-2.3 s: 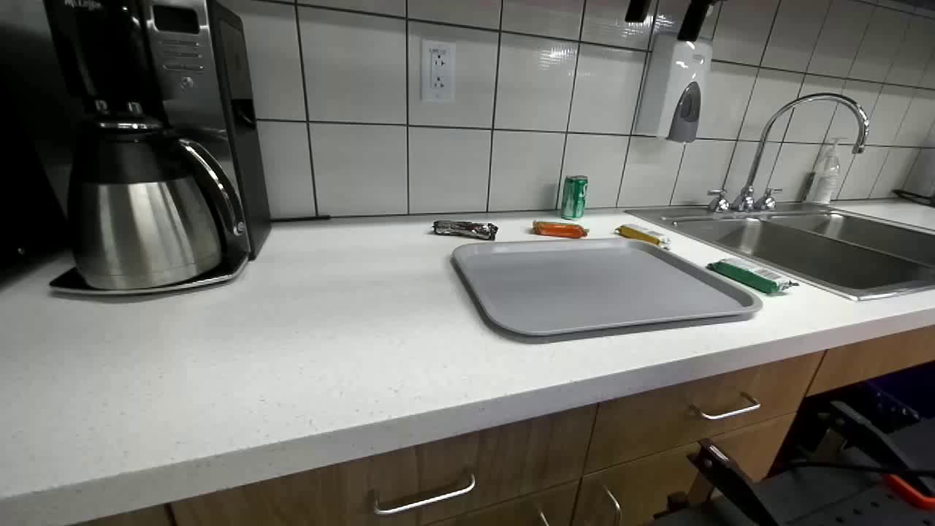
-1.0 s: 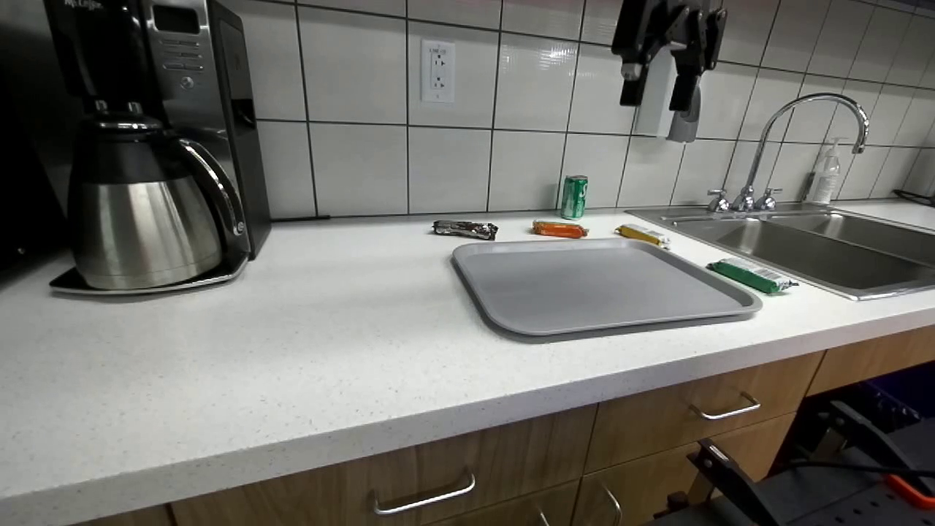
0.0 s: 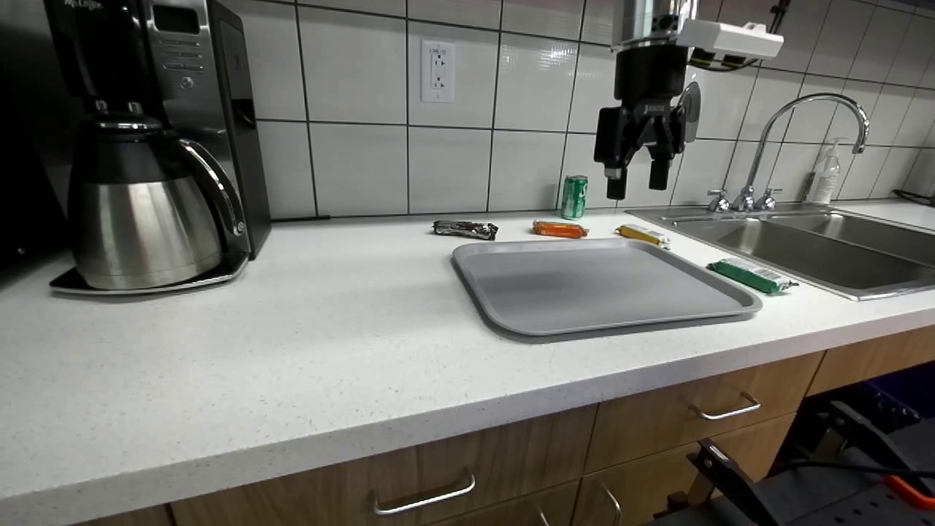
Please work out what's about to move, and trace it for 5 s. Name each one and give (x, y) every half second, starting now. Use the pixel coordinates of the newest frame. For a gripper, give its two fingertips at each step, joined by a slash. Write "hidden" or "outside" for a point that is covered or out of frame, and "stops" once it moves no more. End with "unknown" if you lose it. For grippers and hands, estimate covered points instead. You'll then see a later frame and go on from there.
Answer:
gripper: (654, 189)/(619, 199) (631, 194)/(597, 204) (602, 187)/(571, 197) (578, 188)/(550, 199) (551, 190)/(527, 201) (526, 191)/(506, 204) (517, 197)/(498, 210) (517, 197)/(498, 210) (516, 200)/(497, 214) (510, 209)/(492, 224) (503, 215)/(485, 231)

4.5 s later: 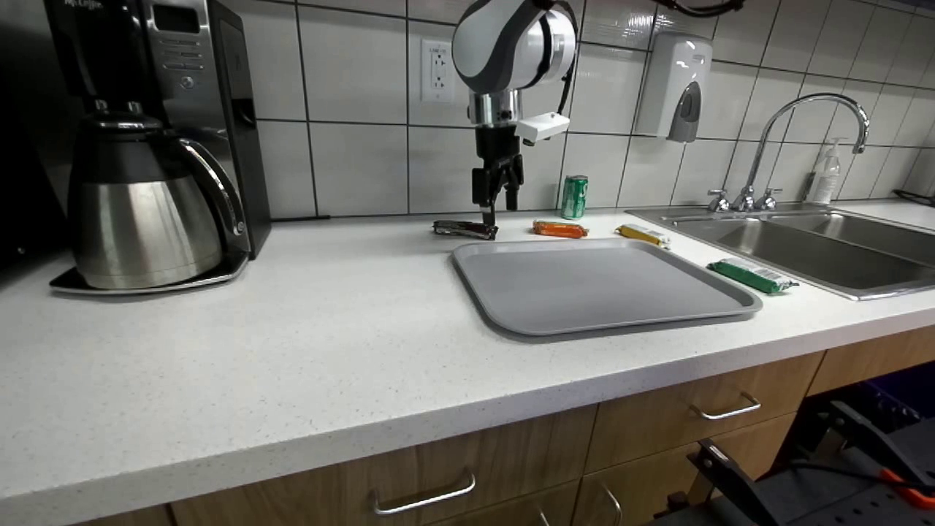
dark brown snack bar: (465, 229) (465, 229) (465, 229) (465, 229) (465, 228) (467, 223) (470, 216) (472, 208) (482, 210) (493, 213) (506, 218)
gripper: (510, 210)/(491, 225) (502, 215)/(484, 231) (487, 220)/(469, 236) (479, 220)/(461, 236) (473, 224)/(461, 234) (468, 228)/(464, 231) (467, 217)/(464, 220) (471, 207)/(468, 210) (482, 211)/(479, 214) (493, 216)/(489, 219) (507, 216)/(503, 219)

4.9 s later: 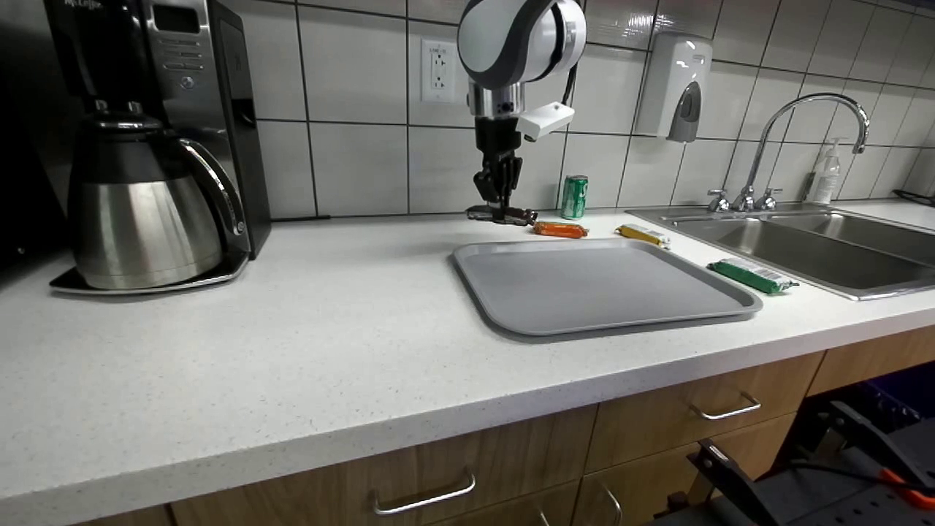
dark brown snack bar: (501, 215) (519, 229) (536, 243) (541, 255) (546, 267) stops
gripper: (502, 216)/(499, 219) (522, 223)/(519, 226) (536, 242)/(533, 246) (543, 256)/(540, 260) (545, 260)/(540, 267) (548, 248)/(533, 267) (542, 224)/(524, 244) (545, 208)/(526, 227) (555, 203)/(535, 220) (562, 209)/(541, 225) (570, 207)/(548, 222)

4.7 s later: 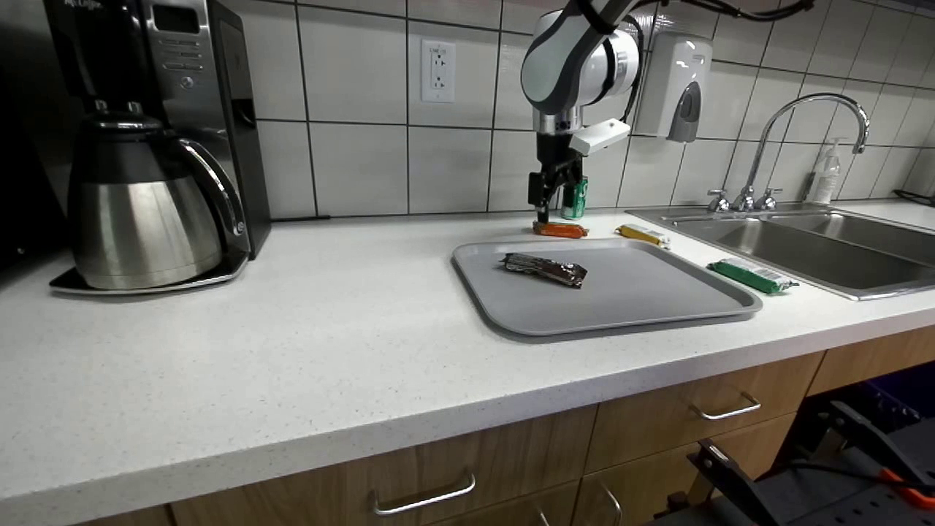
gripper: (566, 207)/(545, 222) (570, 209)/(549, 222) (563, 213)/(548, 226) (560, 223)/(549, 235) (558, 222)/(548, 234) (556, 224)/(548, 234) (554, 228)/(549, 234) (554, 226)/(549, 232) (552, 214)/(545, 220) (552, 213)/(544, 218) (557, 221)/(547, 227)

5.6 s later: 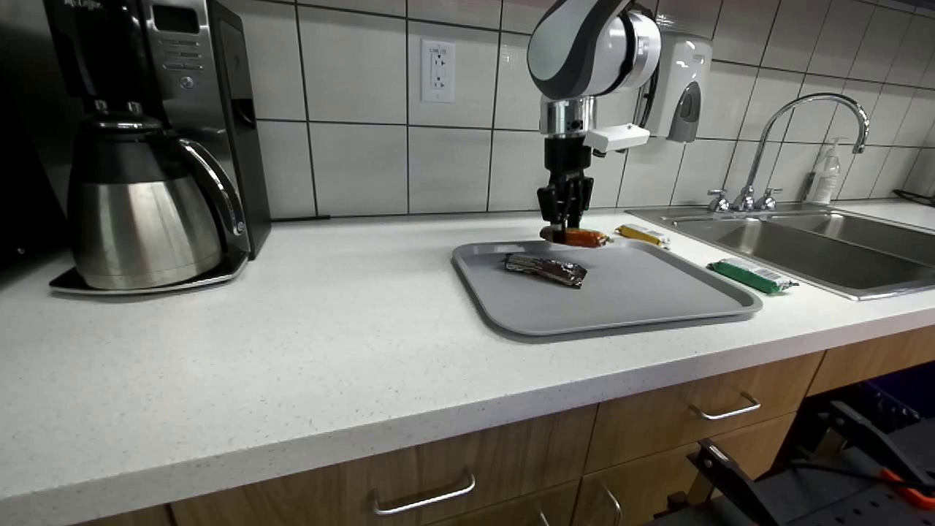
orange snack bar: (574, 237) (574, 248) (576, 264) stops
gripper: (571, 237)/(560, 243) (569, 247)/(559, 255) (571, 255)/(558, 265) (571, 233)/(549, 249) (586, 213)/(561, 227) (619, 205)/(589, 218) (649, 205)/(616, 217) (658, 210)/(622, 218) (662, 214)/(625, 220) (664, 218)/(628, 223) (660, 228)/(625, 233)

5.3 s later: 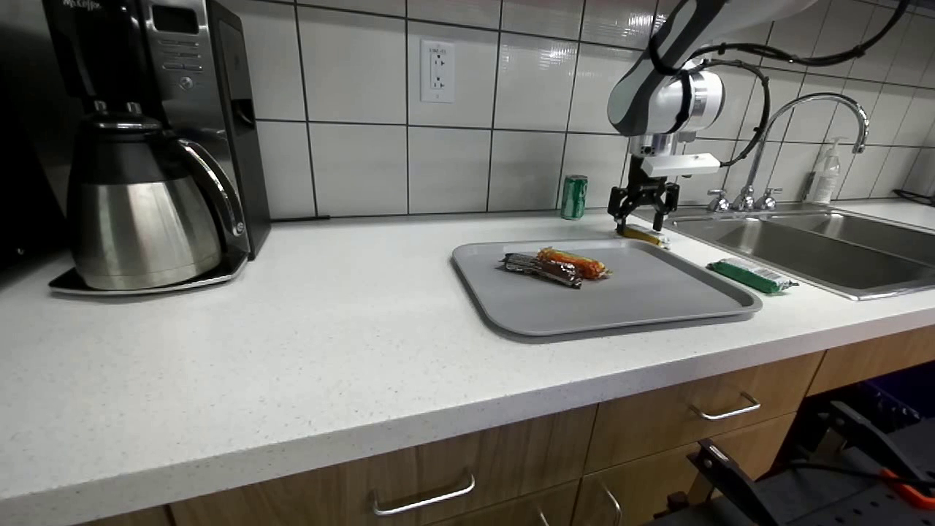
yellow snack bar: (643, 235) (640, 234) (640, 232) (637, 222) (622, 216) (610, 223) (614, 241) (616, 251) (619, 262) stops
gripper: (655, 230)/(622, 235) (644, 232)/(627, 234) (643, 232)/(627, 234) (638, 217)/(623, 219) (621, 211)/(605, 213) (607, 220)/(592, 222) (608, 238)/(593, 241) (610, 246)/(594, 251) (620, 243)/(594, 252) (621, 221)/(592, 233) (628, 207)/(600, 219)

